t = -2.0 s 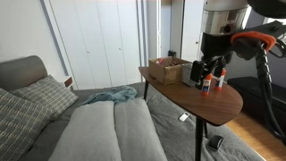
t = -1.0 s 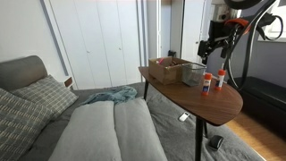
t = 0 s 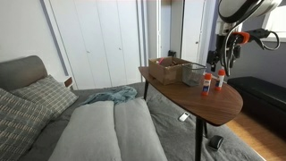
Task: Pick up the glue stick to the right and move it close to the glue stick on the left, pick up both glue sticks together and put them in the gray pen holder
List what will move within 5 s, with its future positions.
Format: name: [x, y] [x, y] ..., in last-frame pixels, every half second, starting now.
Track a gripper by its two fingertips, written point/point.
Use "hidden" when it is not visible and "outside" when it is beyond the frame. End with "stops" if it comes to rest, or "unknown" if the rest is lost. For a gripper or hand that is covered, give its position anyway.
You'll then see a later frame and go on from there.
gripper: [229, 68]/[214, 71] [227, 73]/[217, 76] [223, 76]/[218, 77] [222, 76]/[217, 77] [222, 77]/[217, 78] [221, 78]/[216, 79] [223, 78]/[213, 79] [227, 74]/[211, 76] [228, 72]/[212, 74] [229, 70]/[212, 72] [226, 72]/[208, 74]

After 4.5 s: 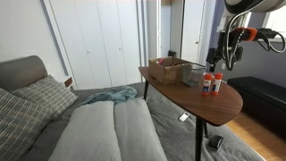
gripper: [229, 70]/[212, 72] [226, 73]/[208, 75] [222, 73]/[204, 75] [222, 74]/[204, 75] [222, 74]/[204, 75] [223, 73]/[204, 74] [223, 73]/[204, 74] [223, 75]/[205, 76] [223, 77]/[205, 79] [222, 79]/[204, 81] [221, 81]/[203, 83]

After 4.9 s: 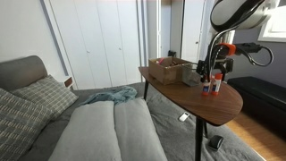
white glue stick with orange cap: [217, 84] [217, 84] [217, 84] [216, 84] [216, 85] [216, 85] [215, 85] [215, 85] [215, 84] [214, 81] [213, 74]
white glue stick with orange cap: [207, 85] [207, 85] [207, 85] [207, 85] [207, 85] [208, 85] [209, 85] [209, 85] [209, 84] [208, 81] [207, 74]
gripper: [221, 81]/[203, 82] [221, 82]/[203, 83] [220, 83]/[204, 84] [219, 83]/[204, 84] [219, 83]/[204, 84] [218, 84]/[205, 85] [217, 84]/[205, 85] [217, 84]/[205, 85] [217, 84]/[205, 85] [216, 81]/[204, 82] [214, 73]/[203, 74]

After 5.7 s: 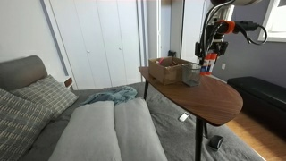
white glue stick with orange cap: [211, 64] [206, 52] [199, 52] [196, 57] [196, 60] [197, 64] [197, 68] [197, 70] [196, 72] [195, 74] [194, 76]
white glue stick with orange cap: [205, 64] [201, 52] [195, 52] [193, 57] [193, 60] [194, 64] [194, 68] [194, 71] [193, 73] [191, 75] [190, 77]
gripper: [212, 64]/[202, 65] [209, 50]/[199, 51] [201, 51]/[192, 53] [197, 57]/[189, 59] [198, 60]/[190, 61] [198, 62]/[191, 64] [199, 67]/[191, 68] [199, 69]/[191, 70] [200, 67]/[189, 69] [200, 60]/[188, 62] [201, 56]/[188, 57]

